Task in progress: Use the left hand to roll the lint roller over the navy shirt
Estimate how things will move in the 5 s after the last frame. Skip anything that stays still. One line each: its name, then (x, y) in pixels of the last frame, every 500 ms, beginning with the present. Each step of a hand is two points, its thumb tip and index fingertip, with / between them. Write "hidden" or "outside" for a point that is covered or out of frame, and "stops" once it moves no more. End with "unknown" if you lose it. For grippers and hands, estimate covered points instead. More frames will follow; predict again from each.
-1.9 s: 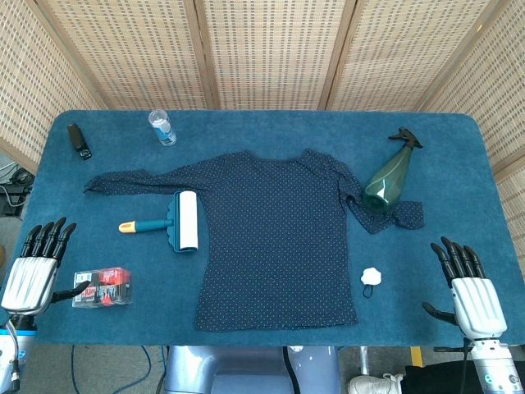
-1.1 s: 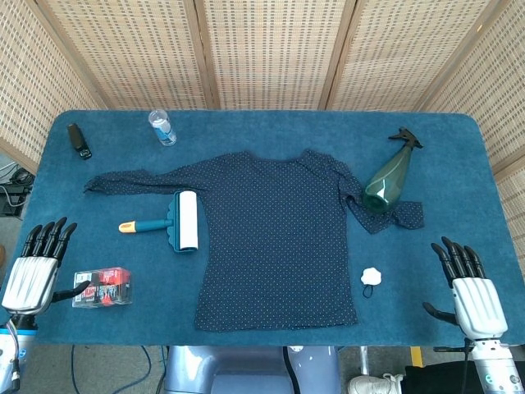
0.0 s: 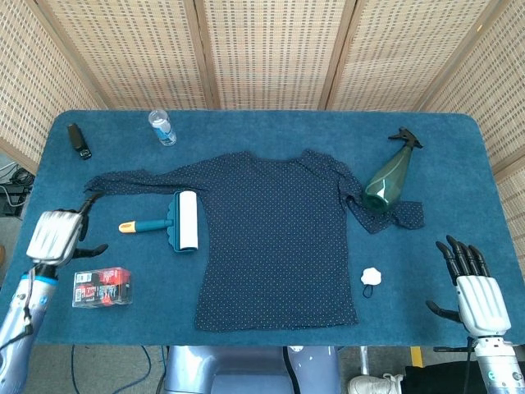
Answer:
teal lint roller: (174, 222) (174, 222) (174, 222) (174, 222) (174, 222) (174, 222) (174, 220) (181, 212) (188, 210) (194, 211) (204, 217)
left robot hand: (107, 245)/(103, 194) (120, 231)/(119, 199) (130, 232)/(128, 205) (139, 235)/(139, 212) (147, 236)/(146, 216) (151, 236)/(149, 218) (153, 234)/(151, 221) (158, 222)/(157, 210) (163, 218)/(163, 206) (168, 218)/(172, 204) (176, 218)/(190, 205)
right robot hand: (427, 301)/(436, 241) (429, 300)/(440, 240) (431, 298)/(443, 239) (432, 297)/(445, 238) (433, 297)/(445, 238) (433, 296)/(446, 237) (433, 296)/(445, 238) (434, 296)/(448, 237) (439, 294)/(455, 235) (443, 292)/(460, 234) (445, 291)/(462, 234)

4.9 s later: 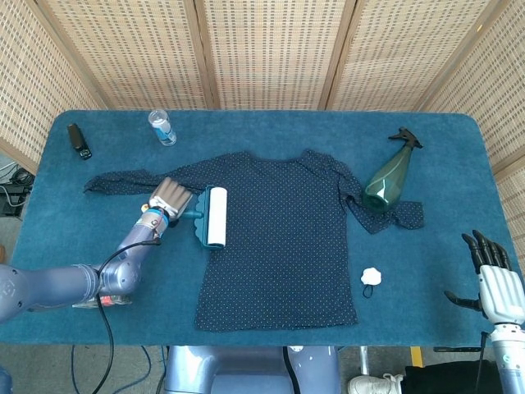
teal lint roller: (203, 217) (212, 219) (220, 220) (237, 223) (246, 225) (222, 222) (205, 220) (207, 221) (235, 224) (249, 226) (230, 223)
left robot hand: (176, 222)/(187, 205) (180, 204)/(201, 207) (180, 201)/(211, 210) (195, 204)/(230, 213) (205, 205)/(239, 215) (180, 204)/(214, 212) (163, 203)/(197, 210) (165, 204)/(199, 211) (195, 207)/(229, 215) (210, 209)/(243, 217) (189, 207)/(222, 212)

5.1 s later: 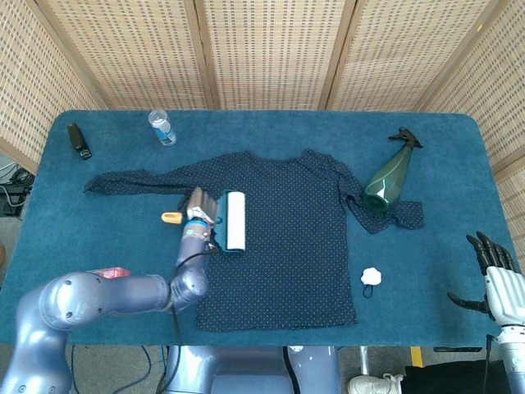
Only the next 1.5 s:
teal lint roller: (222, 221) (186, 214) (179, 213) (179, 213)
left robot hand: (180, 205)/(214, 210) (141, 203)/(176, 204) (164, 216)/(174, 176) (152, 218)/(166, 164)
right robot hand: (448, 293)/(467, 235) (444, 295)/(461, 236) (441, 296)/(458, 237) (434, 299)/(447, 239)

